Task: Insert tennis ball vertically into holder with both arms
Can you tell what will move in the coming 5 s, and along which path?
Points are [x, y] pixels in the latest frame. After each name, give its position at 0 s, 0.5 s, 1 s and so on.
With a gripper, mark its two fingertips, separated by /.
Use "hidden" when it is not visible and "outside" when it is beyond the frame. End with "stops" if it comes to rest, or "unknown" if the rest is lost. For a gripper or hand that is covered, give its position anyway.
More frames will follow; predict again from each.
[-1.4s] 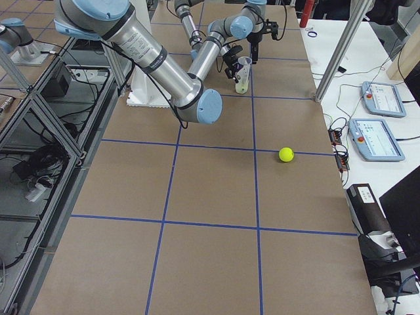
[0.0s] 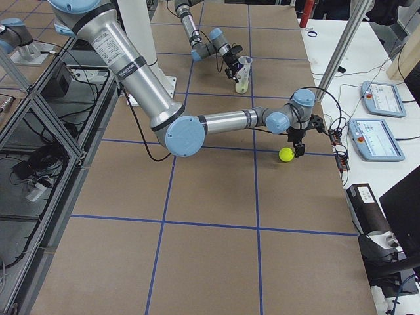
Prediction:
yellow tennis ball: [286, 154] [286, 154] [286, 154] [288, 153] [291, 138] [292, 101] [289, 73] [276, 59] [264, 46] [258, 47] [252, 51]
robot's right gripper: [291, 142]/[297, 156] [286, 148]/[292, 161] [284, 148]/[290, 161] [284, 149]/[290, 161] [295, 137]/[300, 146] [301, 93]/[304, 103] [291, 70]/[293, 80] [278, 52]/[278, 61] [265, 41]/[265, 50] [255, 42]/[254, 52] [250, 48]/[249, 57]

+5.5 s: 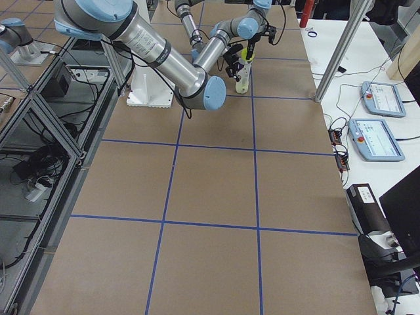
yellow tennis ball: [247, 55] [245, 65] [243, 75] stops
robot's left gripper: [249, 75]/[239, 82] [249, 75]/[239, 82] [249, 75]/[239, 82] [249, 74]/[239, 81] [243, 69]/[232, 74] [245, 56]/[234, 61] [263, 26]/[256, 32] [272, 16]/[268, 24] [266, 8]/[262, 14] outside/[256, 4] outside
robot's right gripper: [249, 52]/[247, 60] [249, 49]/[247, 61] [248, 46]/[246, 59] [248, 45]/[246, 58] [248, 39]/[246, 52] [256, 49]/[255, 63] [266, 96]/[267, 111] [273, 140]/[278, 156] [275, 158]/[279, 176] [274, 170]/[278, 189] [259, 193]/[260, 215]

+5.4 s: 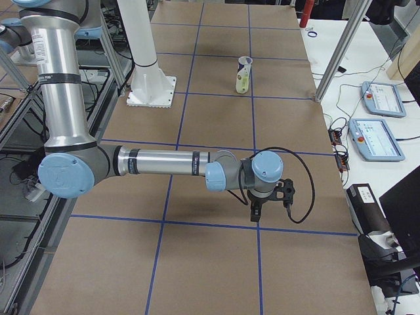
robot's right gripper: [256, 194]/[254, 216] [245, 193]/[243, 216] [239, 196]/[239, 218] stops

